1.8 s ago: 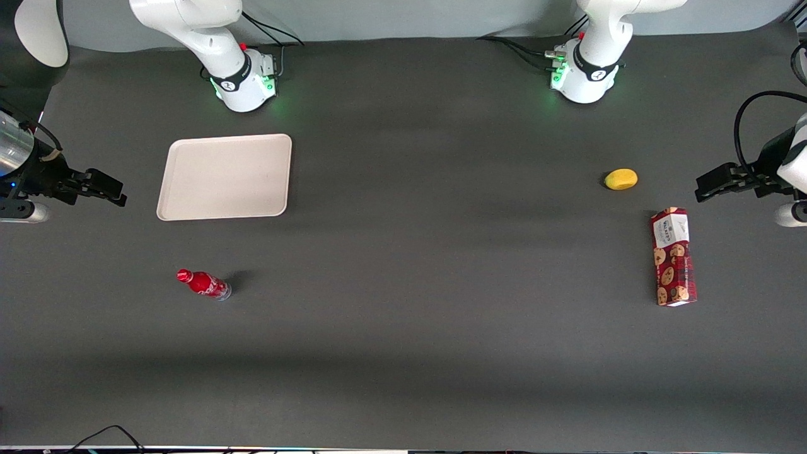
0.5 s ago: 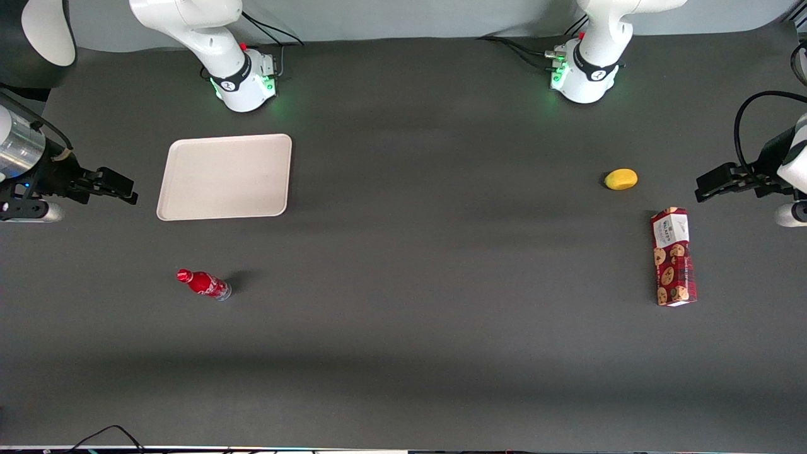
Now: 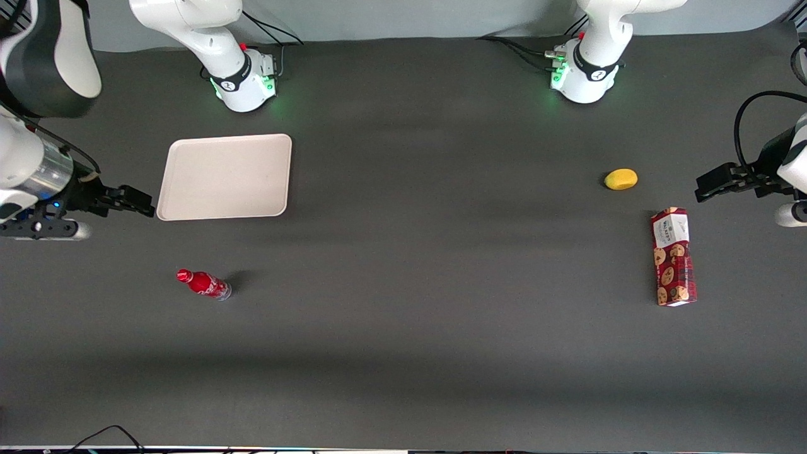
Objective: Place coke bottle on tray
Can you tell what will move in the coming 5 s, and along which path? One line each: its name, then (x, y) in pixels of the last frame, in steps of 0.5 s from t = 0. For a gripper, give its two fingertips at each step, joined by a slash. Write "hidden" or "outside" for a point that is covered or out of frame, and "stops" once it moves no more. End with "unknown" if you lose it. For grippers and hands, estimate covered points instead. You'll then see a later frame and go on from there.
gripper: (110, 214)/(152, 215) (136, 240)/(175, 241) (124, 228)/(164, 228) (83, 191)/(129, 191) (85, 193)/(131, 193) (135, 242)/(174, 242) (153, 267)/(191, 267) (169, 278)/(204, 278) (175, 276)/(209, 276) (184, 278)/(203, 276) (187, 278)/(200, 277)

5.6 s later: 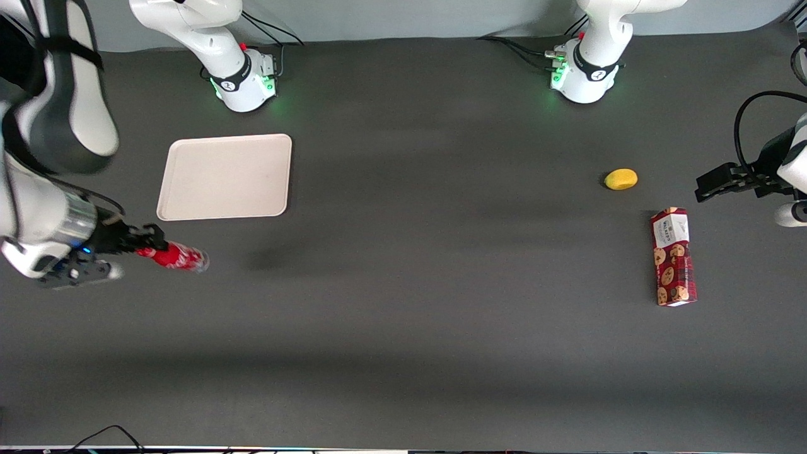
red coke bottle: (175, 257) (153, 237) (150, 210) (152, 191) (156, 187) stops
gripper: (148, 248)/(164, 245) (126, 228)/(142, 225) (126, 207)/(141, 206) (125, 179)/(137, 178) (133, 178)/(145, 178) (137, 179)/(149, 179) (110, 184)/(142, 185) (49, 185)/(95, 183) (67, 202)/(117, 196) (84, 193)/(131, 191) (90, 206)/(136, 205)

